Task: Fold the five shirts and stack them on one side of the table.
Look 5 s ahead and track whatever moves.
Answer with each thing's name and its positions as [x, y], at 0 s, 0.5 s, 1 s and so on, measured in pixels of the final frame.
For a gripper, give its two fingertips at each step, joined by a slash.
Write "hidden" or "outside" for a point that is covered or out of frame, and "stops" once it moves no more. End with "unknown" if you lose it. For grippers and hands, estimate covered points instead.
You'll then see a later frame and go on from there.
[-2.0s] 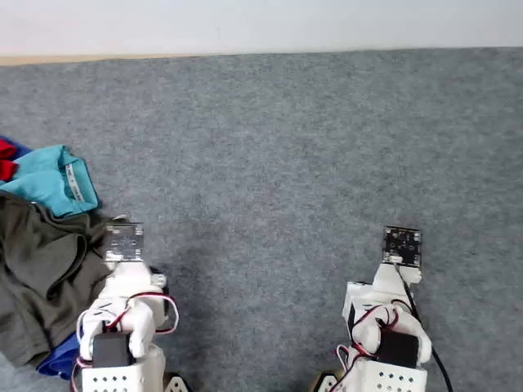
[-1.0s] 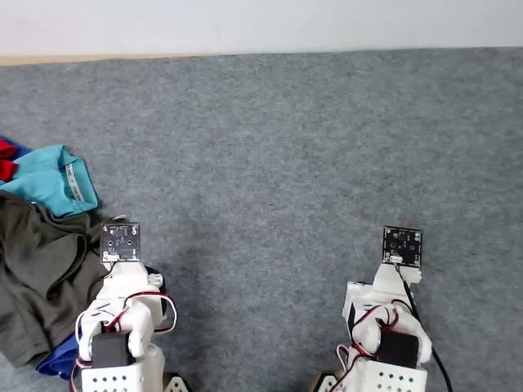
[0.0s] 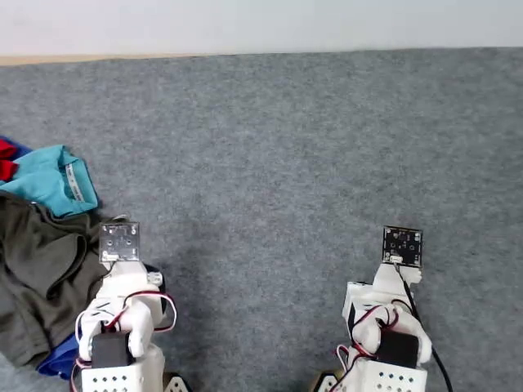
left gripper: [146, 283]/[135, 283] [124, 275]/[112, 276] [103, 268]/[89, 270] [73, 235]/[54, 238] [42, 211]/[19, 218] outside outside outside outside outside outside

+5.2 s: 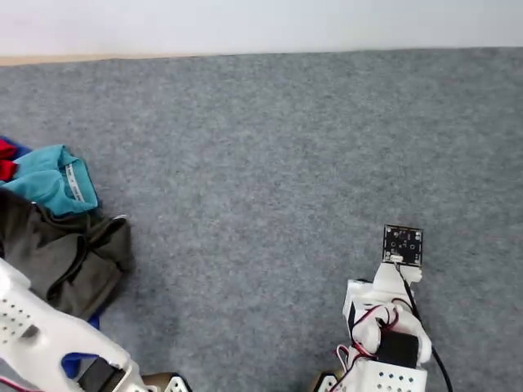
dark olive printed T-shirt: [51, 269] [50, 267] [50, 268] [50, 269] [50, 270] [50, 271] [50, 268] [50, 252] [90, 159] [147, 164] [205, 169]
left gripper: outside outside outside outside outside outside outside outside [10, 29]/[2, 29] [92, 17]/[83, 16] [173, 6]/[164, 4]
right gripper: [364, 287]/[376, 290] [341, 251]/[353, 252] [277, 247]/[286, 240] [194, 251]/[199, 231] [162, 259]/[165, 229] [135, 260]/[137, 226] [138, 248]/[140, 217] [249, 208]/[260, 189] [327, 220]/[345, 204] [328, 233]/[346, 218] [328, 246]/[347, 232]

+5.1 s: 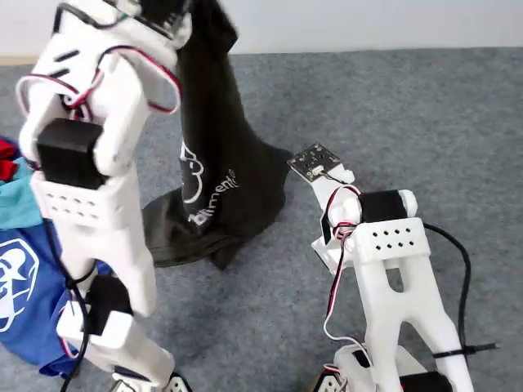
dark olive printed T-shirt: [217, 170] [203, 187] [191, 200] [190, 202] [190, 202] [190, 202] [191, 187] [194, 156] [198, 133] [207, 148] [222, 191]
left gripper: [190, 4]/[180, 2] [133, 103]/[125, 101] [87, 186]/[81, 184] [84, 199]/[78, 197] [84, 200]/[78, 198] [84, 200]/[78, 198] [82, 178]/[74, 176] [60, 122]/[50, 122] [28, 72]/[17, 73] [11, 57]/[2, 59] outside
right gripper: [328, 249]/[347, 234] [312, 230]/[332, 214] [293, 206]/[315, 190] [259, 171]/[282, 159] [239, 163]/[257, 155] [246, 161]/[255, 156] [265, 129]/[273, 126] [306, 75]/[315, 71] [357, 32]/[367, 29] [415, 40]/[426, 39] [483, 90]/[494, 92]

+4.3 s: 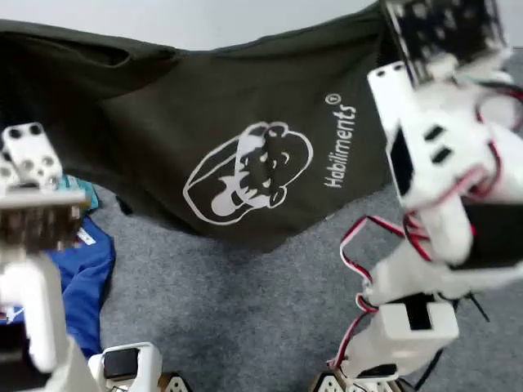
dark olive printed T-shirt: [200, 131] [216, 174] [223, 210] [192, 220] [171, 232] [186, 247] [185, 256] [181, 262] [180, 264] stops
left gripper: [11, 57]/[2, 59] outside outside outside [59, 94]/[51, 97] [82, 133]/[74, 135] [40, 205]/[33, 208] [18, 245]/[10, 248] [17, 258]/[10, 261] [16, 268]/[9, 271] [16, 268]/[9, 271]
right gripper: [387, 20]/[399, 18] [456, 70]/[467, 71] [504, 110]/[514, 112] [469, 112]/[480, 110] [427, 124]/[439, 118] [360, 171]/[375, 163] [306, 186]/[325, 175] [265, 195]/[284, 182] [223, 203]/[243, 189] [188, 211]/[207, 197] [183, 218]/[195, 209]

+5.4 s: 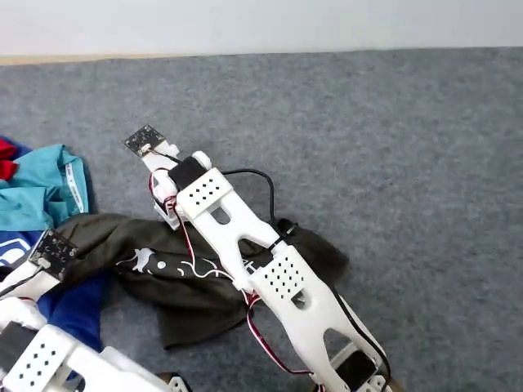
dark olive printed T-shirt: [180, 266] [183, 261] [185, 249] [180, 205] [192, 175] [236, 209] [218, 227] [223, 219] [222, 204] [204, 206] [196, 219]
left gripper: [16, 268]/[9, 271] [15, 265]/[7, 268] [13, 242]/[4, 246] [11, 159]/[2, 163] outside outside outside [92, 98]/[83, 100] [98, 69]/[89, 72] [96, 46]/[87, 48] [96, 35]/[88, 38]
right gripper: [178, 224]/[186, 218] [183, 199]/[191, 194] [201, 160]/[209, 155] [285, 70]/[295, 66] [423, 31]/[434, 30] [493, 89]/[505, 90] [456, 119]/[468, 117] [409, 127]/[419, 125] [387, 117]/[396, 114] [392, 87]/[421, 91] [382, 81]/[410, 84]

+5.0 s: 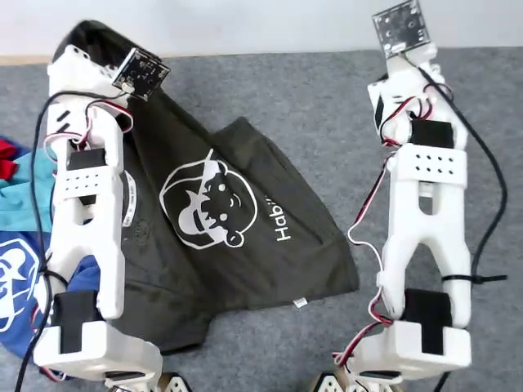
dark olive printed T-shirt: [196, 219] [205, 232] [208, 237] stops
left gripper: [96, 35]/[88, 38] [128, 112]/[110, 107] [142, 160]/[119, 143] [144, 176]/[121, 161] [148, 190]/[126, 175] [150, 198]/[129, 182] stops
right gripper: [382, 81]/[410, 84] [328, 130]/[354, 125] [271, 149]/[297, 139] [250, 161]/[274, 151] [257, 168]/[273, 161] [269, 171]/[281, 166] [269, 167]/[285, 161] [261, 162]/[282, 153] [266, 170]/[282, 164] [274, 176]/[283, 173] [275, 176]/[283, 173]

